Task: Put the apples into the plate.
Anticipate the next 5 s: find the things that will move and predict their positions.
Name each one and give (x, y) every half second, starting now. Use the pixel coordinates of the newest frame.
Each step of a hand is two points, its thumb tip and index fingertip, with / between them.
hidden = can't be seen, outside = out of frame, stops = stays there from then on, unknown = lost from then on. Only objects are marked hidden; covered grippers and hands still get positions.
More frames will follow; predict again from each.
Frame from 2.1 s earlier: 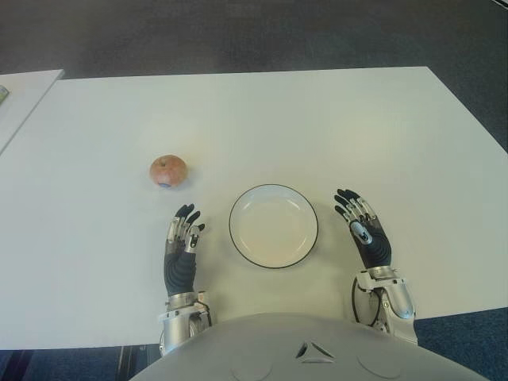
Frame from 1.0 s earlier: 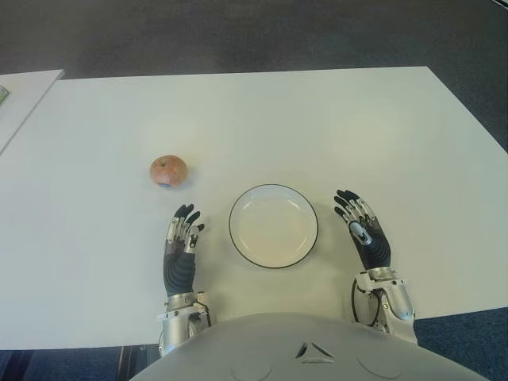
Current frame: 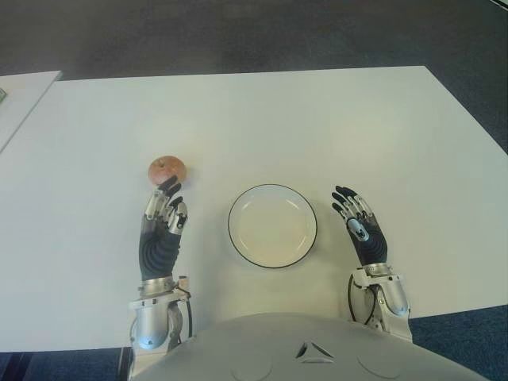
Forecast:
red apple: (168, 171) (168, 171) (168, 171) (168, 171) (168, 171) (168, 171) (169, 171) (169, 170) (170, 167) (169, 164) (169, 161)
left robot hand: (182, 204)/(175, 177) (190, 189)/(156, 146) (201, 192)/(166, 137) (198, 189)/(173, 138) (193, 187)/(175, 141) (190, 185)/(174, 144) (190, 181)/(172, 144) (188, 180)/(169, 144) (187, 177)/(167, 144) (186, 175)/(166, 142) (184, 176)/(164, 139)
right robot hand: (349, 221)/(337, 187) (346, 216)/(334, 183) (345, 212)/(334, 180) stops

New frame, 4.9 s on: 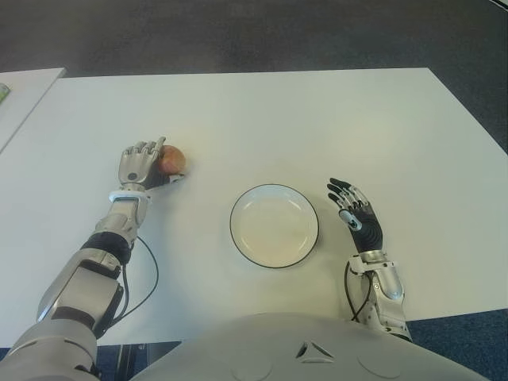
red apple: (168, 161) (172, 161) (176, 162) (176, 162) (168, 146) (157, 126) (148, 86) (159, 91) (164, 96) (178, 99) (204, 114)
left robot hand: (184, 175)/(164, 138) (187, 177)/(167, 141) (190, 177)/(172, 142) (190, 177)/(172, 143) (183, 164)/(164, 125) (174, 147)/(153, 103) (169, 115)/(148, 56) (178, 121)/(160, 61) (182, 125)/(166, 66) (195, 129)/(182, 69) (218, 143)/(209, 85)

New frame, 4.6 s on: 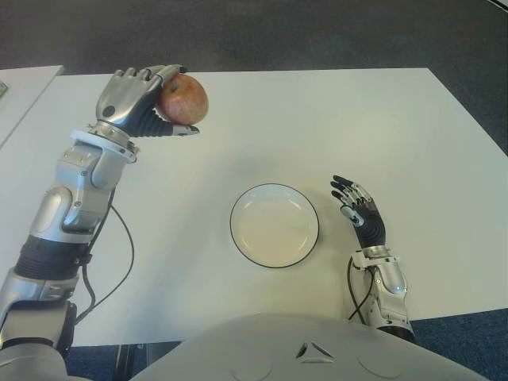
red apple: (181, 100) (209, 118) (236, 138) (256, 169) (270, 190) (274, 199) (274, 203) (277, 206) (280, 207) (286, 213) (292, 224)
left robot hand: (198, 130)/(186, 69) (223, 147)/(214, 88) (246, 165)/(242, 111) (261, 194)/(263, 144) (272, 214)/(276, 167) (275, 222)/(280, 176) (275, 225)/(281, 181) (281, 228)/(282, 183) (289, 230)/(284, 183) (297, 231)/(287, 179) (301, 230)/(291, 175)

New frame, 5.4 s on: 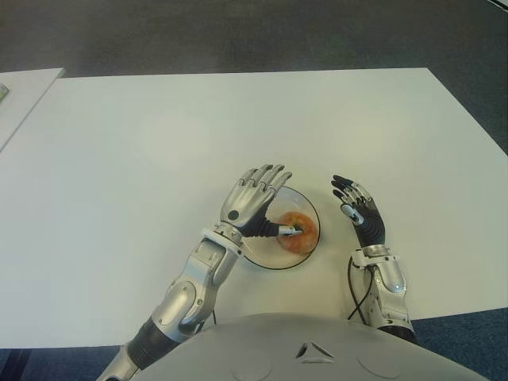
left robot hand: (302, 230)/(291, 175) (287, 216)/(266, 165) (268, 207)/(241, 161) (237, 217)/(215, 181) (206, 228)/(188, 200) (211, 239)/(192, 209) (222, 250)/(203, 219) (224, 247)/(205, 218) (224, 250)/(207, 221) (220, 247)/(206, 217) (218, 246)/(205, 214)
right robot hand: (343, 206)/(335, 176) (343, 205)/(335, 176) (343, 207)/(335, 178) (342, 220)/(333, 185) (341, 233)/(331, 193) (339, 235)/(326, 190) (345, 238)/(326, 190) (341, 229)/(322, 190) (331, 225)/(316, 190) (329, 222)/(314, 189) (328, 221)/(313, 189)

